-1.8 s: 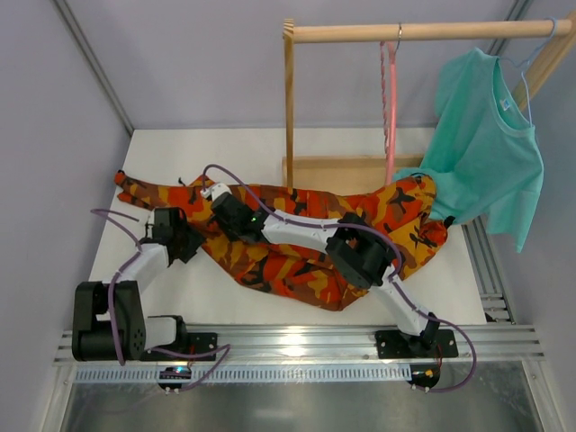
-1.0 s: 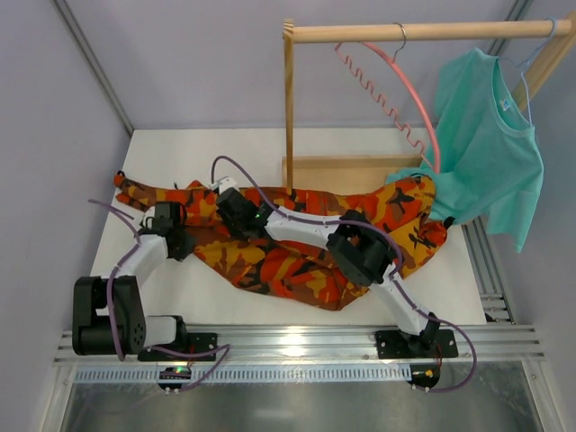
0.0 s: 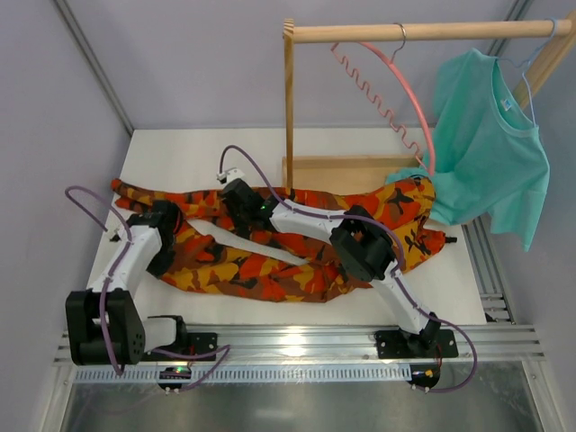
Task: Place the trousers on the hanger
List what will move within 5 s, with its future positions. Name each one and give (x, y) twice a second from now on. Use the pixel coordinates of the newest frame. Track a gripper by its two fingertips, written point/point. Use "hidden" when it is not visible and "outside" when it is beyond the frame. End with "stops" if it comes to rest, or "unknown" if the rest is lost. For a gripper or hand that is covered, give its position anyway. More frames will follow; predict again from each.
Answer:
pink hanger: (392, 102) (393, 104) (387, 106) (386, 108) (383, 108) stops
robot's left gripper: (157, 277)/(157, 277) (156, 278)/(158, 274) (146, 251)/(155, 232) (150, 258)/(156, 243) (130, 287)/(135, 272) (124, 269)/(132, 251) (136, 273)/(147, 254) (126, 277)/(126, 277) (118, 275)/(124, 264) (134, 278)/(141, 265) (135, 272)/(135, 272)
robot's right gripper: (235, 219)/(235, 219) (234, 224)/(234, 224) (227, 236)/(228, 235) (243, 224)/(246, 223) (255, 220)/(257, 219) (254, 224)/(257, 223) (253, 224)/(256, 222) (256, 223)/(258, 222) (256, 223)/(259, 221) stops

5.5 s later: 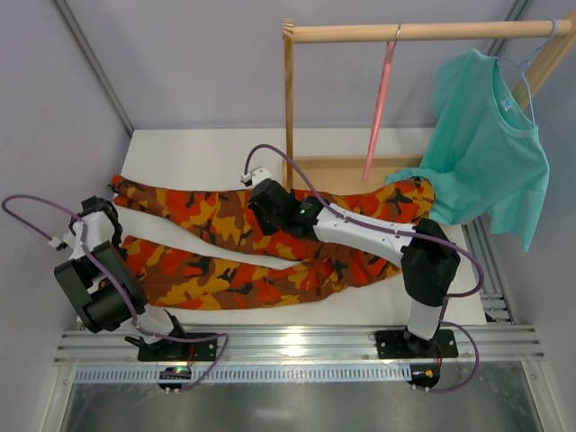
robot's left gripper: (112, 285)/(117, 277) (133, 240)/(137, 230) (134, 216)/(138, 206) (140, 217)/(143, 208) (138, 211)/(142, 202) (138, 214)/(138, 214) (127, 229)/(127, 229) (113, 231)/(120, 225) (161, 221)/(181, 207) (201, 236)/(221, 225) (209, 250)/(228, 239)
robot's right gripper: (260, 224)/(263, 223) (257, 229)/(260, 227) (255, 233)/(258, 231) (256, 232)/(258, 231) (253, 229)/(256, 228) (254, 229)/(257, 227) (259, 232)/(261, 230) (264, 235)/(267, 233) (312, 235)/(317, 234) (397, 239)/(407, 246) (436, 247)/(445, 262)

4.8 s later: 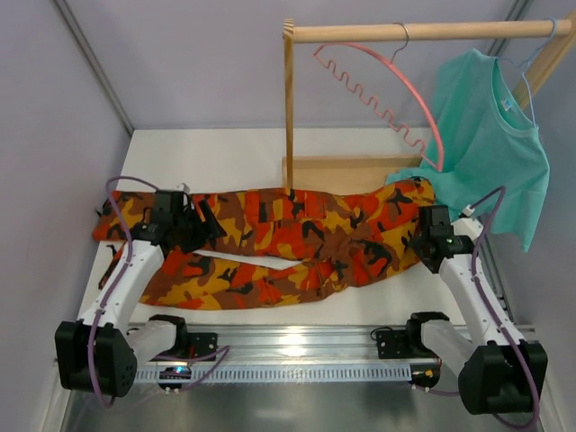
pink hanger: (387, 99) (389, 109) (373, 102) (384, 107) (388, 105) (391, 103) (391, 106) (384, 107) (377, 104) (375, 103) (381, 108)
robot's left gripper: (206, 244)/(225, 233) (205, 254)/(222, 239) (175, 264)/(186, 250) (172, 277)/(178, 266) (157, 277)/(160, 269) (139, 286)/(146, 269) (116, 297)/(123, 278) (125, 291)/(125, 291) (104, 276)/(104, 276) (87, 274)/(87, 274) (111, 264)/(111, 264)
robot's right gripper: (420, 248)/(432, 262) (434, 245)/(442, 259) (430, 246)/(435, 254) (438, 246)/(438, 246) (455, 234)/(455, 234) (452, 229)/(452, 229) (449, 226)/(449, 226) (449, 227)/(449, 227) (450, 230)/(450, 230) (459, 224)/(459, 224) (445, 220)/(445, 220)

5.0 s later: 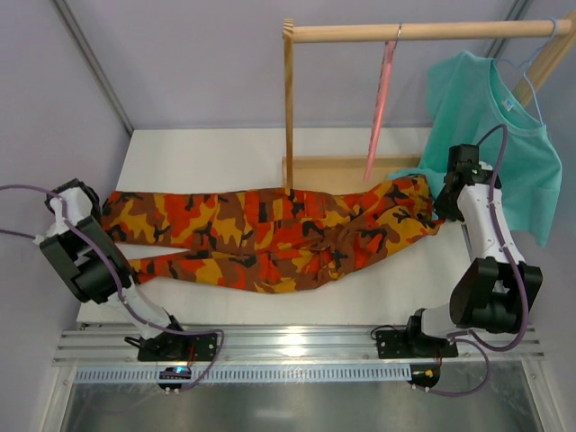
pink hanger: (381, 108) (389, 107) (392, 104) (393, 101) (394, 98) (392, 100) (393, 102) (391, 103) (390, 105) stops
robot's left gripper: (110, 266)/(110, 266) (114, 240)/(121, 228) (105, 269)/(110, 257) (121, 287)/(125, 278) (135, 296)/(139, 284) (129, 285)/(132, 270) (127, 286)/(129, 272) (135, 293)/(137, 281) (134, 289)/(136, 276) (132, 280)/(132, 277) (122, 277)/(122, 277)

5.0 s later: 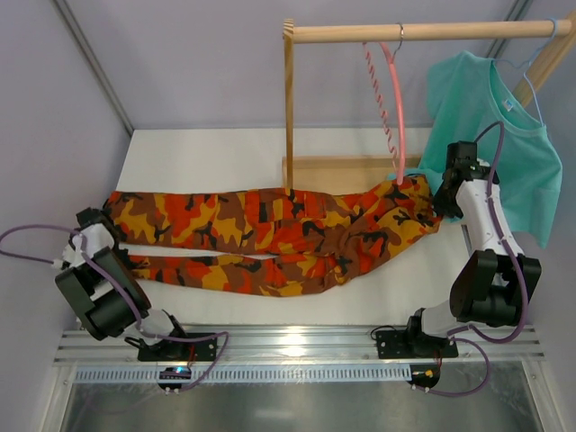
orange camouflage trousers: (273, 236) (274, 235) (275, 234) (277, 235) (277, 239) (277, 239) (277, 239) (282, 231) (284, 232) (286, 235) (286, 237)
robot's left gripper: (124, 279)/(124, 279) (85, 253)/(85, 253) (85, 251)/(85, 250) (81, 248)/(81, 248) (92, 257)/(92, 256) (98, 252)/(99, 252) (100, 252)/(100, 252) (86, 245)/(86, 244) (73, 232)/(73, 232) (100, 235)/(100, 235) (111, 240)/(124, 224)
robot's right gripper: (442, 217)/(442, 217) (451, 211)/(451, 211) (449, 207)/(449, 207) (462, 239)/(469, 245) (442, 220)/(450, 228) (454, 257)/(461, 267) (452, 258)/(458, 270) (473, 254)/(473, 254) (490, 247)/(490, 247) (482, 249)/(482, 249) (475, 252)/(475, 252)

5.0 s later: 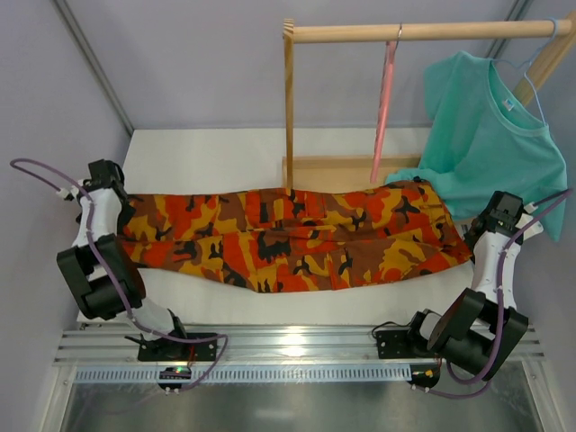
orange camouflage trousers: (286, 237) (286, 237) (286, 237) (286, 237) (286, 237) (286, 237) (286, 238) (286, 240) (290, 240) (297, 239) (304, 245)
robot's left gripper: (111, 241)/(123, 225) (110, 259)/(115, 249) (127, 270)/(130, 260) (116, 267)/(118, 258) (118, 272)/(120, 263) (120, 271)/(122, 261) (118, 272)/(118, 272) (112, 273)/(112, 273) (92, 262)/(92, 262) (79, 248)/(79, 248) (80, 244)/(80, 244)
robot's right gripper: (475, 251)/(475, 251) (471, 246)/(471, 246) (470, 245)/(470, 245) (470, 244)/(470, 244) (470, 243)/(470, 243) (470, 243)/(470, 243) (465, 240)/(475, 255) (453, 264)/(460, 277) (463, 270)/(463, 270) (505, 263)/(505, 263) (513, 281)/(513, 281)

